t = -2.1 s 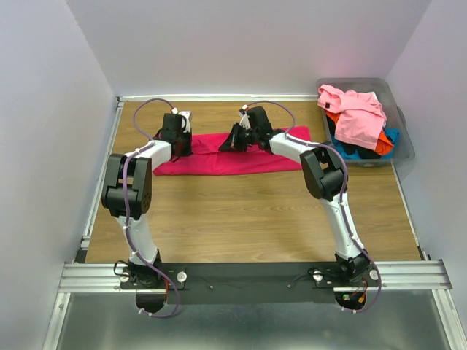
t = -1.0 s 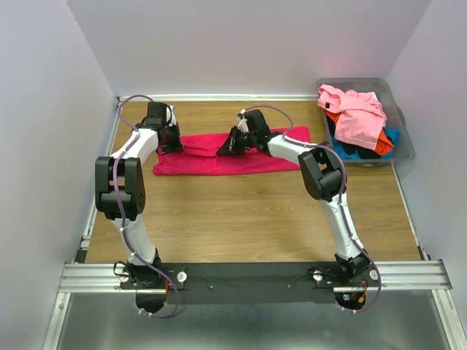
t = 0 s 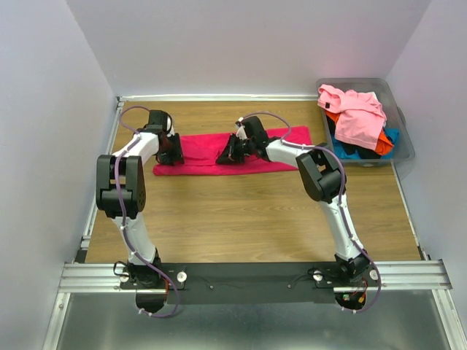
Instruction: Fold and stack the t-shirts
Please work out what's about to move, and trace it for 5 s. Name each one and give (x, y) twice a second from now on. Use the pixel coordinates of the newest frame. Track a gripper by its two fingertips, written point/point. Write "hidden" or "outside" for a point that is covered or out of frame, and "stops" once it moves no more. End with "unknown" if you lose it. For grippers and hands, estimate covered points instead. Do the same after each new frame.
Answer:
robot's left gripper: (173, 165)/(184, 162) (170, 147)/(179, 144) (184, 151)/(187, 149) (179, 146)/(187, 142) (166, 147)/(173, 143) (163, 167)/(168, 165) (153, 170)/(159, 167) (144, 163)/(155, 157) (141, 162)/(152, 156) (149, 162)/(161, 156) (180, 164)/(192, 159)
robot's right gripper: (216, 162)/(217, 163) (214, 145)/(218, 146) (212, 148)/(213, 149) (226, 150)/(229, 151) (272, 149)/(278, 151) (293, 162)/(300, 165) (296, 173)/(303, 176) (293, 156)/(298, 158) (298, 152)/(300, 153) (301, 145)/(305, 147) (296, 159)/(301, 160)

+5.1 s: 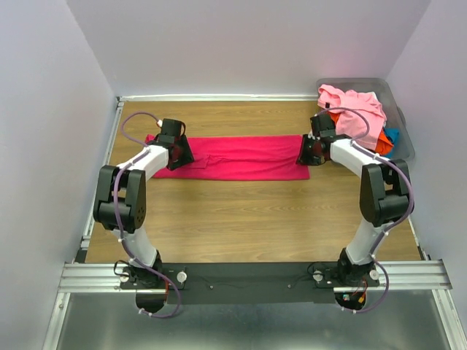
magenta t-shirt: (226, 157) (229, 153) (229, 161) (233, 166) stops
robot's left gripper: (181, 165)/(192, 161) (184, 155)/(195, 151) (189, 131)/(201, 128) (185, 124)/(203, 120) (199, 134)/(215, 132) (202, 130)/(217, 129) (187, 116)/(208, 115) (140, 140)/(167, 130) (192, 203)/(212, 193) (217, 232)/(237, 224) (226, 234)/(244, 227)
robot's right gripper: (296, 162)/(301, 163) (292, 176)/(298, 178) (254, 222)/(262, 220) (256, 200)/(266, 195) (262, 208)/(268, 205) (251, 217)/(256, 214) (243, 201)/(258, 196) (280, 168)/(302, 168) (284, 191)/(298, 192) (278, 203)/(289, 203) (277, 206)/(287, 206)

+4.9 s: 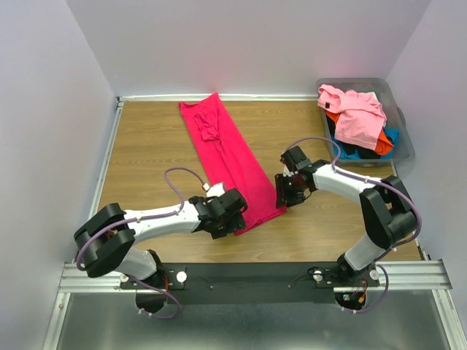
magenta t-shirt: (231, 166) (231, 166) (231, 166) (231, 166) (231, 168) (235, 173) (230, 160) (227, 154) stops
robot's left gripper: (226, 234)/(244, 227) (226, 235)/(243, 229) (226, 234)/(241, 229) (225, 234)/(238, 230) (235, 233)/(235, 233) (226, 244)/(226, 244) (212, 197)/(212, 197) (201, 170)/(201, 170) (202, 160)/(202, 160) (202, 162)/(203, 161) (192, 156)/(209, 151)
robot's right gripper: (277, 206)/(287, 206) (283, 208)/(283, 208) (281, 209)/(281, 209) (281, 209)/(281, 209) (279, 211)/(279, 211) (286, 227)/(286, 227) (268, 180)/(268, 180) (254, 156)/(254, 156) (256, 151)/(256, 151) (254, 154)/(255, 154) (248, 148)/(255, 147)

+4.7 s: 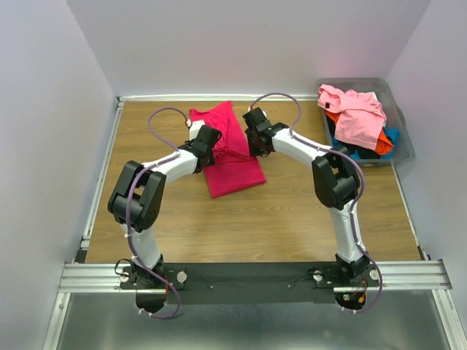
robot's left gripper: (195, 162)/(207, 160) (206, 157)/(216, 154) (222, 183)/(225, 183) (227, 184)/(229, 183) (214, 192)/(222, 190) (211, 179)/(216, 178) (204, 158)/(208, 157) (192, 152)/(199, 149) (206, 161)/(208, 160) (199, 157)/(207, 153) (212, 180)/(222, 177)
robot's right gripper: (252, 154)/(258, 153) (240, 151)/(243, 150) (235, 162)/(237, 162) (227, 144)/(230, 143) (241, 143)/(245, 142) (247, 156)/(251, 155) (252, 158)/(255, 158) (244, 150)/(247, 150) (239, 153)/(241, 153) (244, 151)/(246, 152) (236, 180)/(237, 181)

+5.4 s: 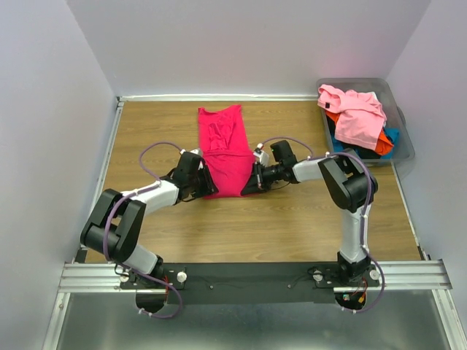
magenta t-shirt: (226, 153) (227, 157) (225, 163) (227, 165) (230, 167) (236, 180) stops
robot's left gripper: (210, 193)/(218, 190) (208, 198)/(214, 196) (202, 205)/(216, 201) (202, 175)/(216, 171) (207, 174)/(220, 171) (205, 173)/(219, 170) (201, 141)/(206, 140) (202, 140)/(206, 139) (202, 137)/(205, 136) (187, 137)/(207, 131) (194, 203)/(218, 199)
robot's right gripper: (242, 194)/(242, 194) (248, 199)/(249, 199) (257, 205)/(259, 205) (242, 158)/(245, 159) (246, 167)/(249, 168) (258, 169)/(263, 170) (247, 125)/(247, 125) (241, 129)/(241, 129) (249, 131)/(250, 131) (260, 136)/(264, 138) (264, 200)/(280, 200)

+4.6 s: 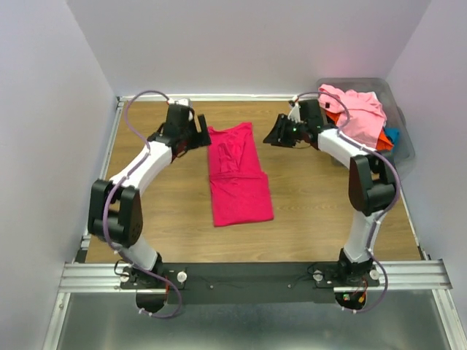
magenta t-shirt: (237, 177) (237, 177) (237, 177) (237, 177) (237, 177) (237, 177) (237, 177) (238, 182) (240, 195) (239, 190) (232, 176)
robot's left gripper: (189, 147)/(210, 141) (194, 206)/(218, 202) (195, 216)/(218, 212) (195, 221)/(219, 218) (198, 223)/(219, 218) (208, 225)/(224, 222) (218, 225)/(223, 224) (223, 225)/(223, 225) (228, 259)/(228, 259) (216, 207)/(216, 207) (199, 165)/(199, 165)
robot's right gripper: (263, 143)/(271, 145) (265, 207)/(281, 206) (264, 216)/(279, 215) (266, 219)/(271, 219) (267, 218)/(267, 218) (267, 218)/(267, 218) (267, 218)/(267, 218) (267, 219)/(267, 219) (286, 247)/(286, 247) (268, 186)/(268, 186) (251, 147)/(251, 147)

